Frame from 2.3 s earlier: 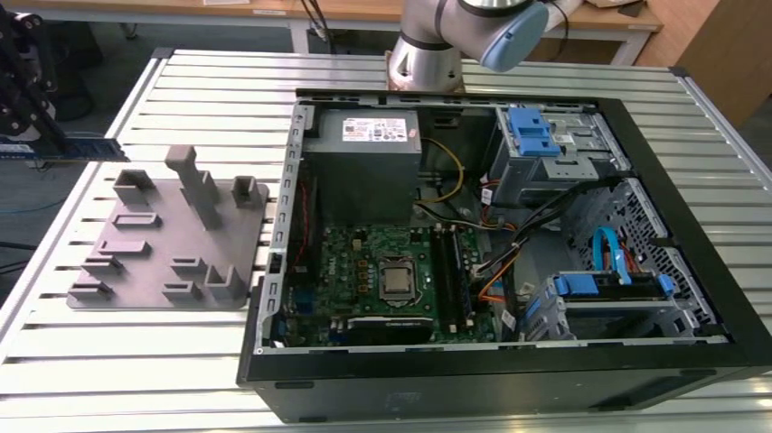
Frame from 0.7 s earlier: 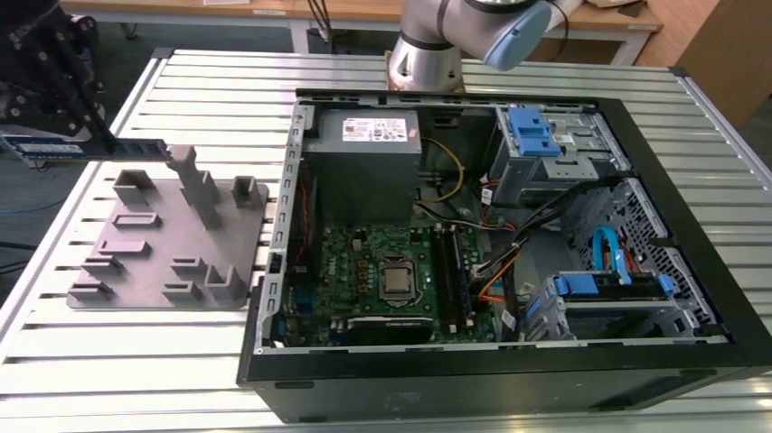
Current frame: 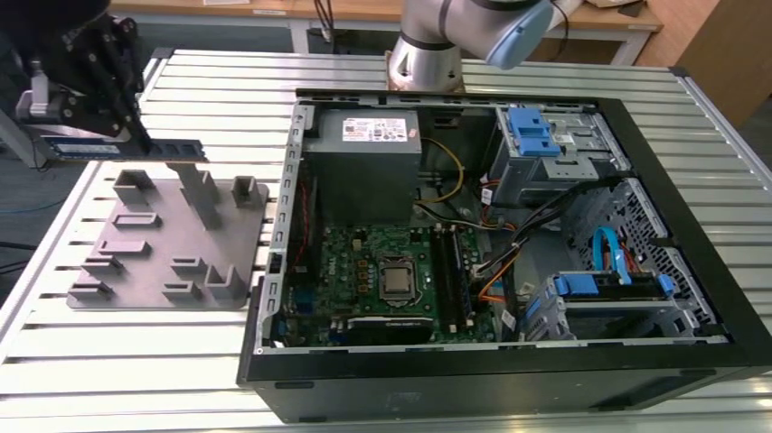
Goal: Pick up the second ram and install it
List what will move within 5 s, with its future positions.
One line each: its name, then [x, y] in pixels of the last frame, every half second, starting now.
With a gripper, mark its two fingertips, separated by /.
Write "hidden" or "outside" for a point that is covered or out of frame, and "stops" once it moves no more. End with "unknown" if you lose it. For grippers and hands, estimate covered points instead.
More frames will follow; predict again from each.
blue RAM stick: [125, 149] [154, 150] [180, 150] [201, 150] [223, 150] [248, 150] [270, 151] [289, 152] [305, 152] [325, 152] [344, 152]
gripper: [146, 150]/[145, 153] [170, 151]/[169, 154] [194, 151]/[193, 154] [217, 152]/[216, 155] [240, 152]/[239, 155] [262, 152]/[261, 155] [282, 153]/[282, 156] [301, 153]/[300, 156] [319, 153]/[318, 156] [336, 154]/[336, 157] [354, 154]/[354, 157]

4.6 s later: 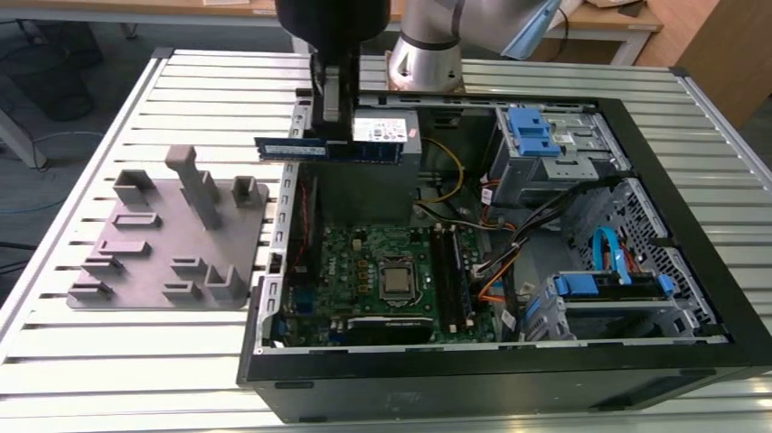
blue RAM stick: [329, 152] [347, 152] [365, 152] [381, 152] [398, 152] [415, 152] [433, 153] [447, 153] [460, 153] [470, 153] [479, 153]
gripper: [340, 154]/[340, 157] [358, 154]/[358, 157] [376, 154]/[376, 157] [393, 154]/[393, 157] [410, 155]/[410, 158] [426, 155]/[426, 158] [441, 155]/[441, 158] [455, 155]/[456, 158] [470, 155]/[471, 158] [486, 156]/[487, 159] [500, 156]/[500, 159]

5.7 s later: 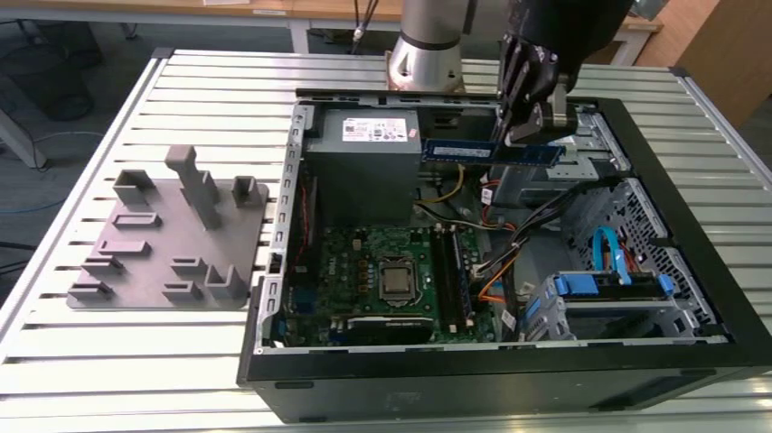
blue RAM stick: [492, 154] [491, 159] [488, 166] [485, 173] [483, 177] [481, 181] [480, 185] [479, 188] [478, 191] stops
gripper: [500, 156]/[501, 159] [498, 162]/[499, 165] [495, 170]/[496, 173] [492, 176]/[493, 179] [491, 179]/[491, 182] [489, 184]/[490, 187] [488, 188]/[489, 191] [487, 191]/[488, 194] [486, 194]/[487, 197] stops

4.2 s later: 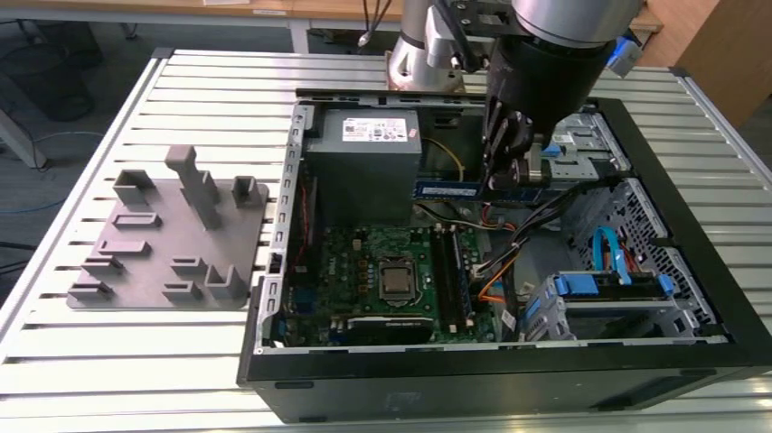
blue RAM stick: [478, 192] [477, 194] [476, 196] [475, 199] [474, 202] [472, 205] [470, 208] [468, 211] [466, 215] [461, 222] [455, 230]
gripper: [486, 195]/[486, 198] [485, 197]/[485, 200] [484, 200]/[485, 202] [483, 202]/[484, 205] [483, 204]/[483, 207] [482, 206]/[483, 209] [481, 209]/[482, 212] [478, 213]/[479, 216] [475, 218]/[476, 221] [470, 225]/[471, 228] [464, 232]/[464, 235]

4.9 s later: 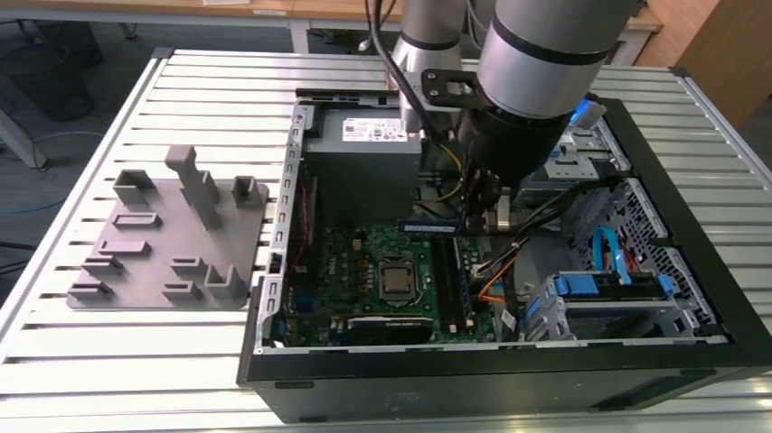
blue RAM stick: [456, 229] [453, 234] [450, 238] [446, 242] [444, 244] [440, 247] stops
gripper: [465, 231]/[465, 233] [460, 236]/[460, 239] [457, 240]/[458, 243] [455, 244]/[455, 247] [452, 246]/[453, 249] [448, 248]/[449, 251] stops

